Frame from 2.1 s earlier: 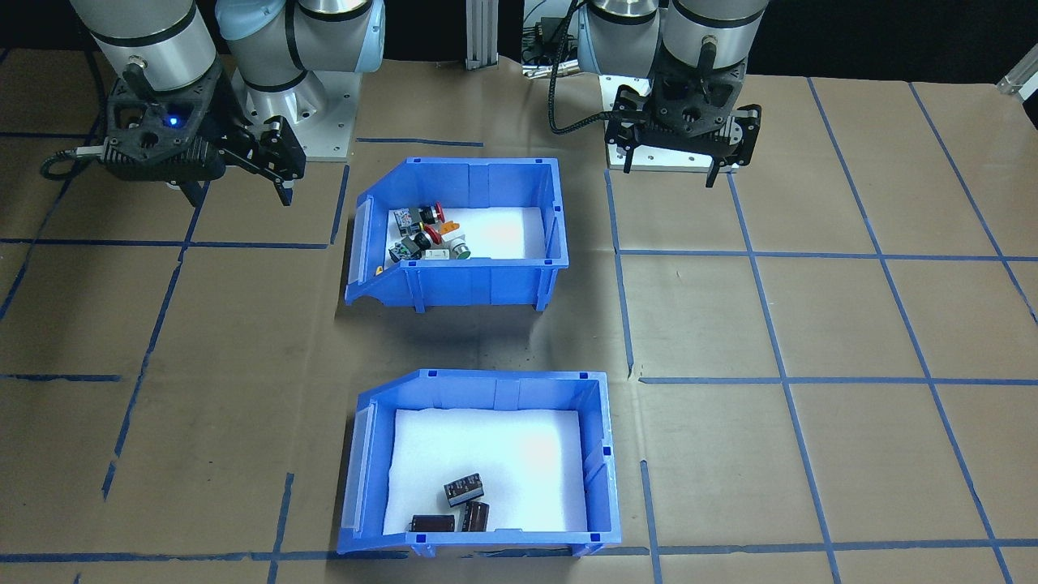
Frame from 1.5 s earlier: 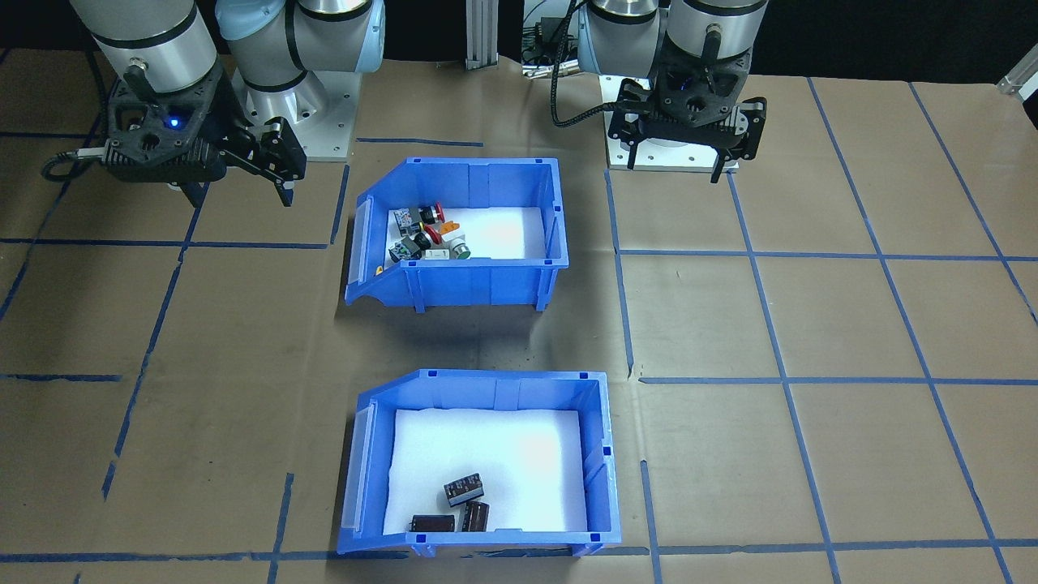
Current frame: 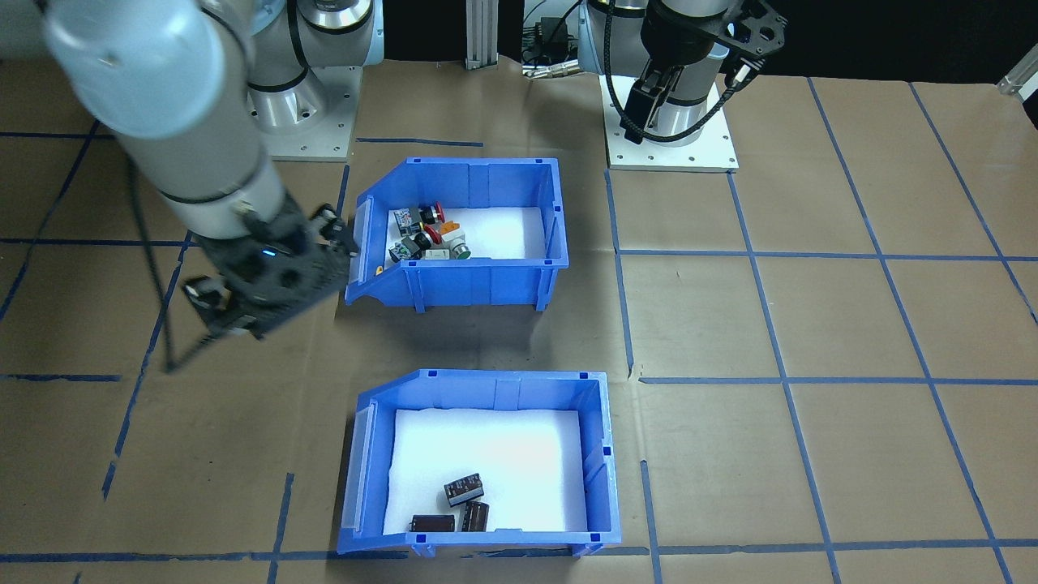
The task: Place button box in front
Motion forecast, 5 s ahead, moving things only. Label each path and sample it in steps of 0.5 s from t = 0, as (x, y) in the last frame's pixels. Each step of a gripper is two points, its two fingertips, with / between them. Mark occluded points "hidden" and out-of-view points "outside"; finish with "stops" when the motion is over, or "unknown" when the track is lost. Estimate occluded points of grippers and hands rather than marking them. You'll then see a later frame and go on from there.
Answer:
blue bin with push buttons: (459, 234) (459, 234) (459, 234) (459, 234) (459, 234) (459, 234) (455, 245) (486, 268) (538, 298) (557, 339) (524, 398)
blue bin with black capacitors: (480, 462) (480, 462) (480, 462) (480, 462) (480, 462) (480, 462) (463, 469) (354, 459) (189, 438) (94, 409) (112, 366)
robot's left gripper: (663, 88)/(636, 138) (623, 92)/(611, 142) (575, 116)/(569, 163) (515, 147)/(510, 191) (488, 151)/(483, 194) (478, 170)/(474, 200) (461, 203)/(461, 203) (484, 179)/(484, 179) (565, 199)/(565, 199) (561, 300)/(561, 300) (517, 395)/(517, 396)
robot's right gripper: (354, 291)/(283, 341) (435, 289)/(405, 357) (484, 308)/(479, 376) (504, 337)/(503, 402) (506, 376)/(506, 406) (506, 390)/(506, 395) (494, 392)/(494, 397) (355, 403)/(355, 408) (152, 382)/(150, 387) (111, 307)/(109, 312) (151, 257)/(149, 261)

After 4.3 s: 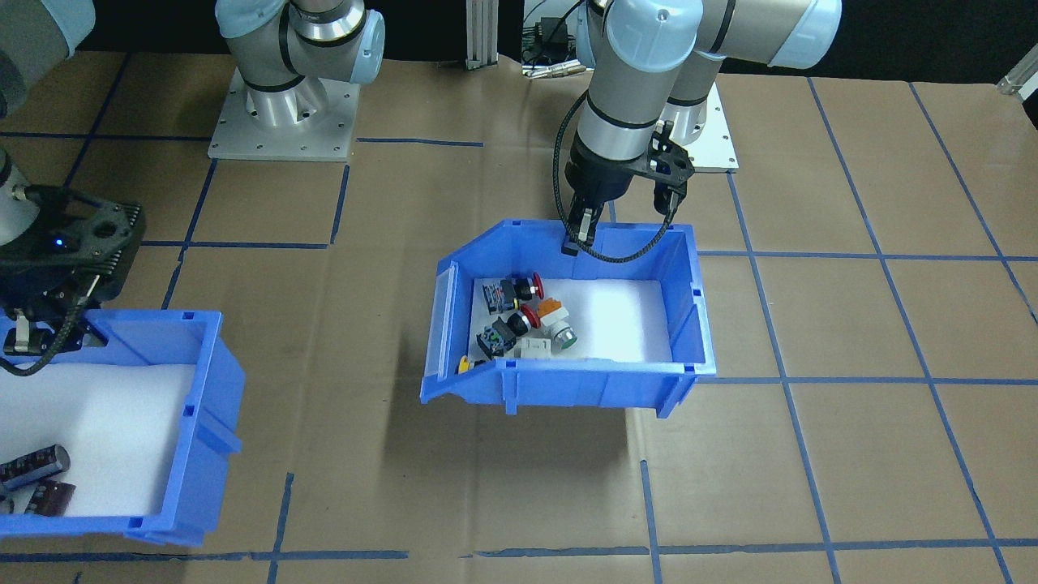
blue bin with push buttons: (569, 316) (537, 375) (504, 434) (488, 463) stops
blue bin with black capacitors: (88, 425) (105, 383) (123, 341) (140, 310) (157, 292) (174, 273) (212, 252) (280, 235) (351, 234) (414, 234) (418, 237)
robot's left gripper: (569, 251)/(569, 252) (535, 372)/(535, 373) (501, 396)/(500, 398) (497, 369)/(488, 413) (500, 351)/(488, 412) (575, 290)/(539, 344) (679, 237)/(605, 257) (724, 210)/(638, 205) (739, 240)/(653, 228) (738, 226)/(653, 223) (742, 218)/(657, 217)
robot's right gripper: (105, 337)/(103, 342) (137, 271)/(136, 275) (157, 248)/(155, 252) (157, 247)/(155, 251) (161, 244)/(159, 248) (189, 220)/(187, 224) (236, 186)/(234, 190) (313, 169)/(312, 173) (386, 166)/(385, 170) (434, 179)/(434, 183) (444, 173)/(441, 196)

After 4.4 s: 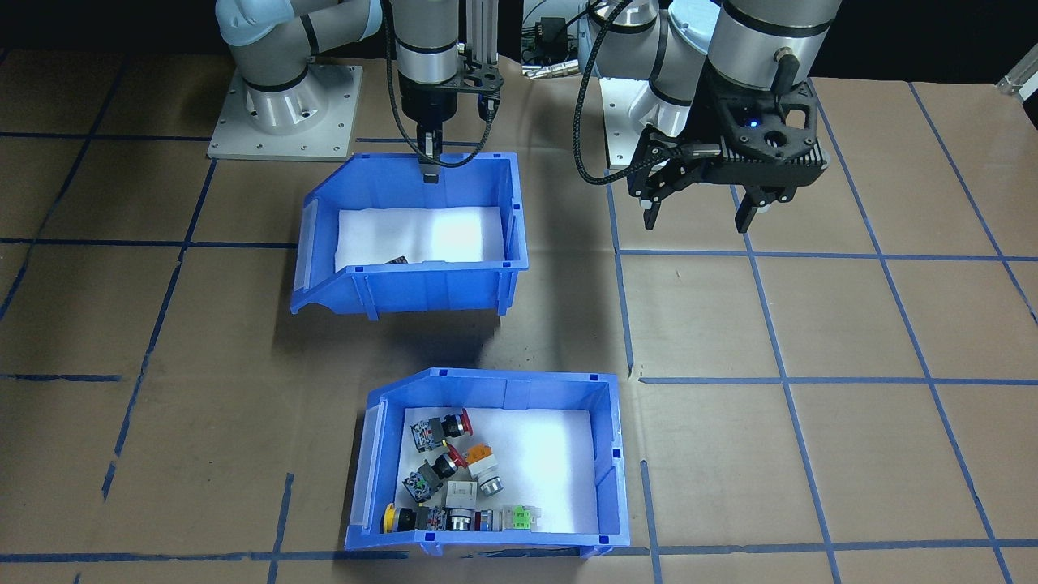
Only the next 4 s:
robot's right gripper: (431, 177)/(431, 181) (443, 181)/(442, 192) (446, 161)/(440, 200) (444, 146)/(438, 185) (407, 132)/(386, 172) (327, 163)/(269, 201) (272, 172)/(190, 191) (268, 199)/(187, 195) (268, 202)/(188, 195)

